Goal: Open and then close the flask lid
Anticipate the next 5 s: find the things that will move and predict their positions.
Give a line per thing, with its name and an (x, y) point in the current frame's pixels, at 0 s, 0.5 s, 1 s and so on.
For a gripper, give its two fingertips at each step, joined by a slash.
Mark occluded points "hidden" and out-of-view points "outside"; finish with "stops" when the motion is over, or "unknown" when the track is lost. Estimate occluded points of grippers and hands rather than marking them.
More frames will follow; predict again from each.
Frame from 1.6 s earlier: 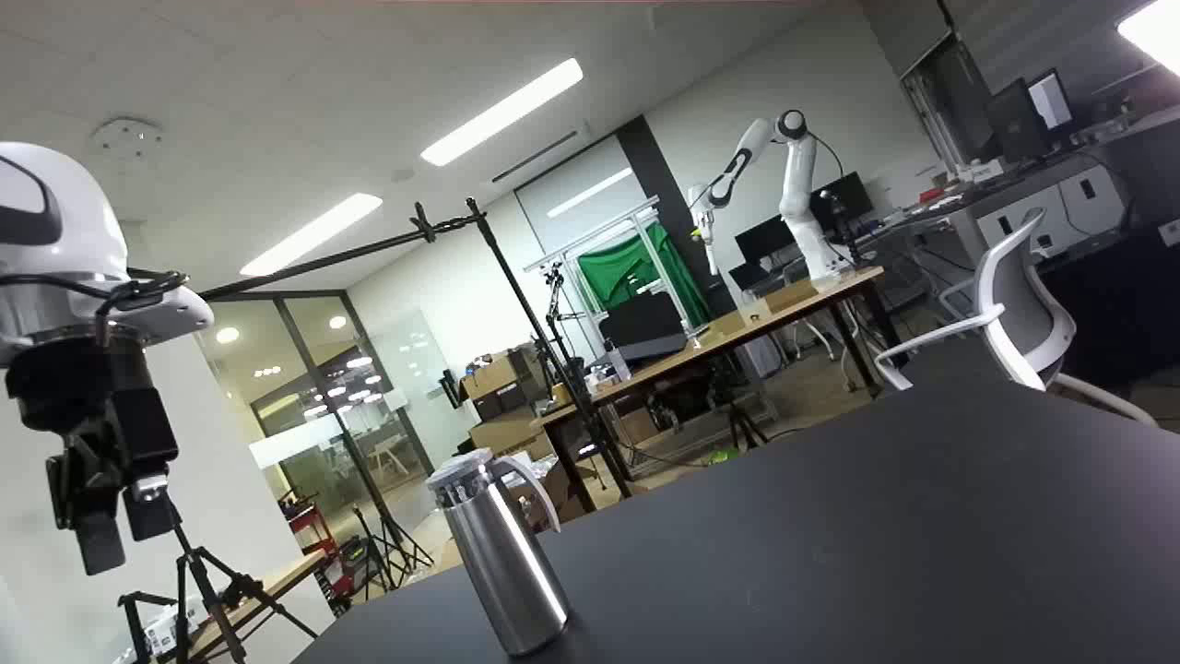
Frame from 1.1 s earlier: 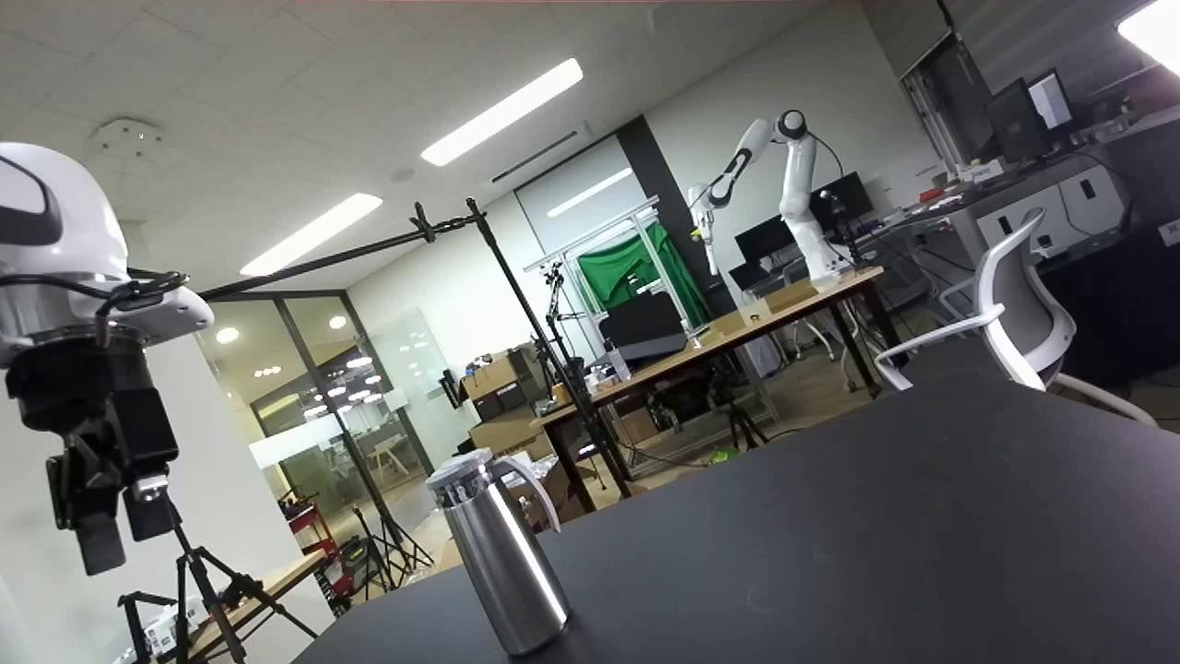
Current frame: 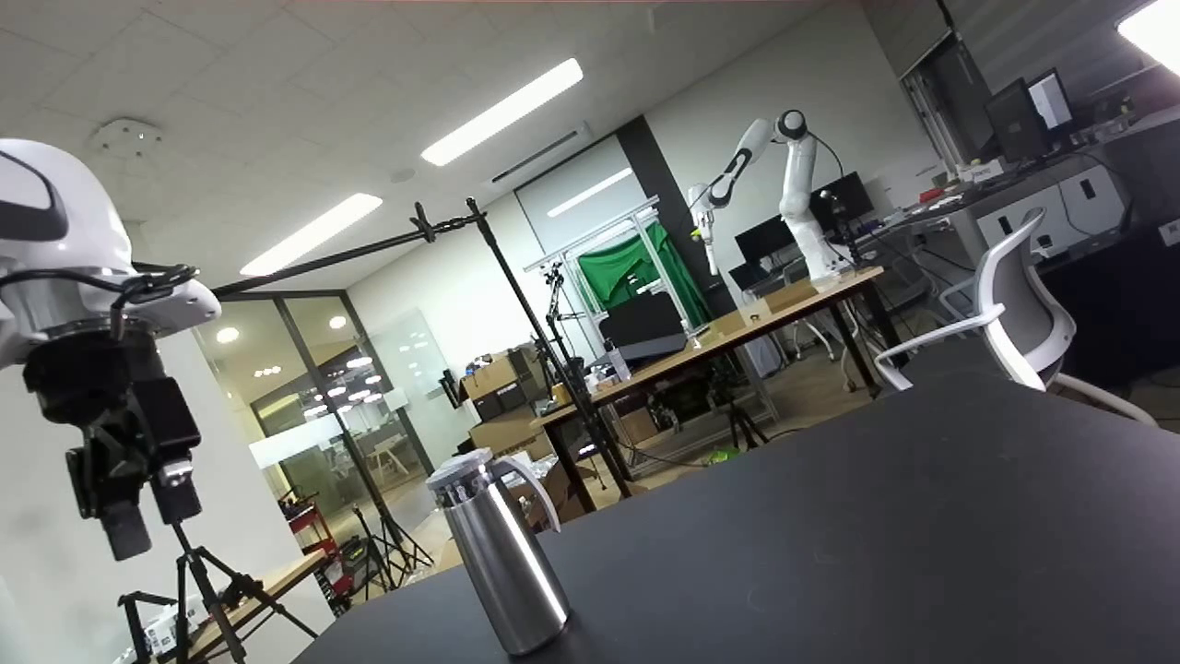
gripper: (186, 517)/(138, 550) (325, 399)/(294, 423) (387, 386)/(378, 392) (391, 388)/(390, 389) (410, 392)/(410, 392) (436, 423)/(435, 423) (443, 451)/(443, 451) (444, 464)/(444, 465) (443, 469)/(442, 469) (439, 470)/(439, 470) (418, 412)/(417, 412)

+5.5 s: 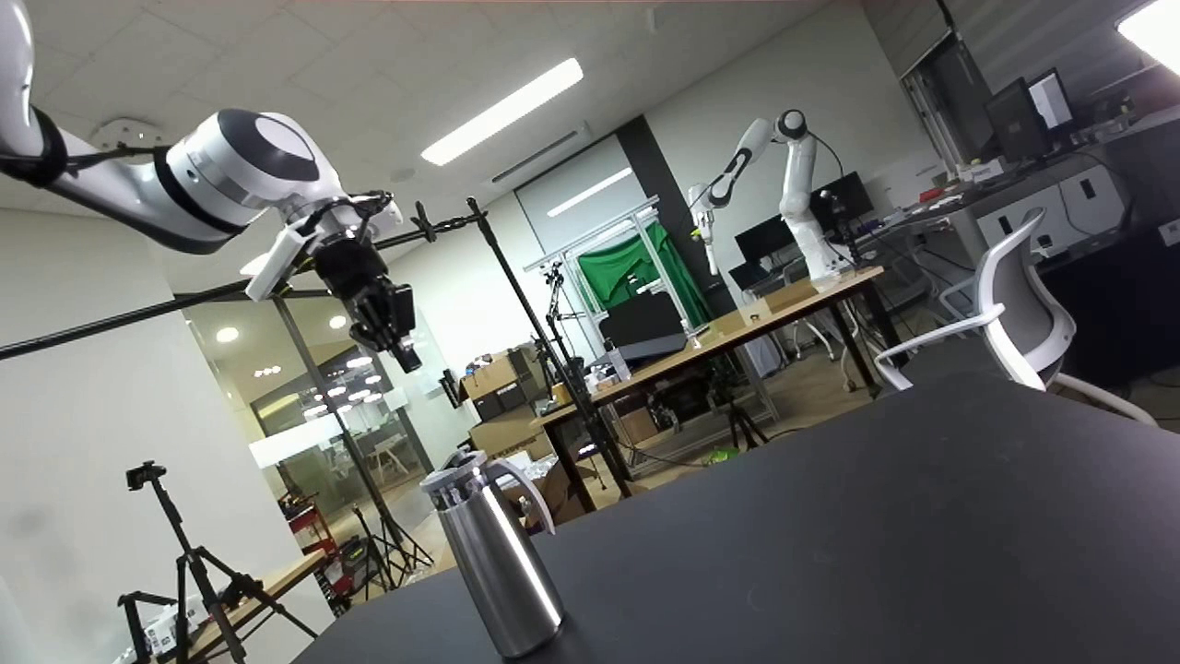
gripper: (415, 370)/(415, 370) (450, 396)/(450, 396) (458, 436)/(458, 436) (462, 460)/(462, 460) (458, 457)/(458, 457) (441, 423)/(440, 424) (459, 424)/(459, 424) (461, 441)/(460, 441) (464, 456)/(463, 456) stops

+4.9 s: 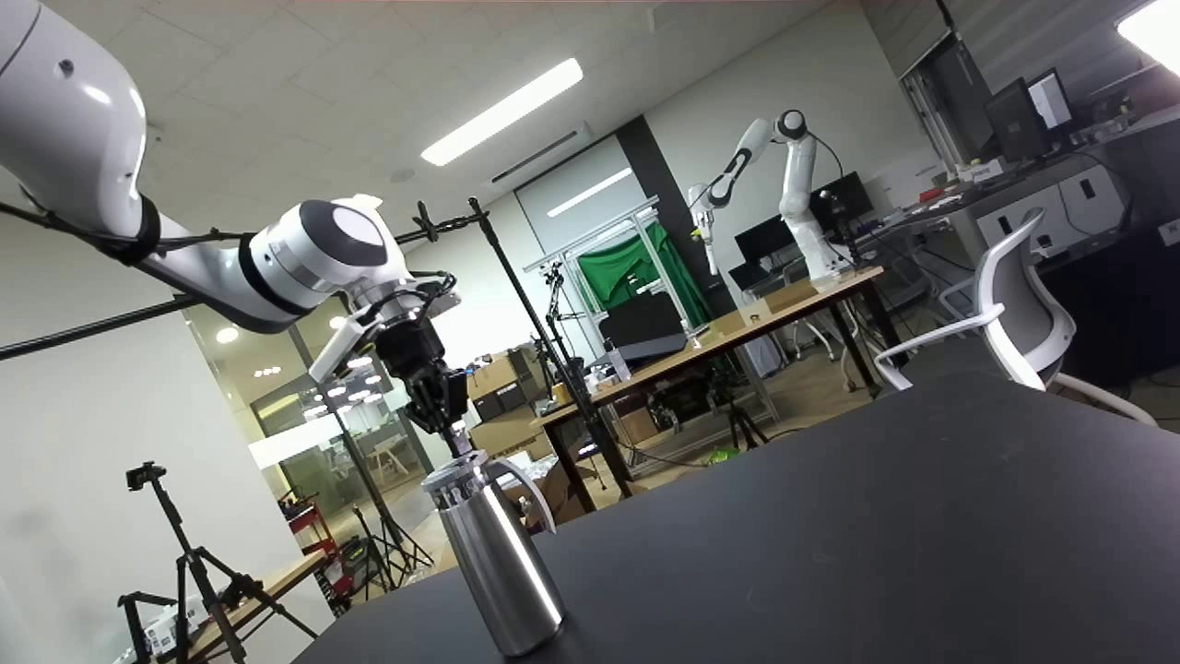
gripper: (465, 456)/(464, 456) (465, 455)/(465, 455) (461, 459)/(461, 460) (455, 459)/(455, 460) (422, 426)/(422, 426) (434, 442)/(434, 442) (442, 462)/(442, 463) (444, 465)/(444, 465) (440, 462)/(439, 462) (369, 417)/(368, 418) (332, 488)/(308, 500)

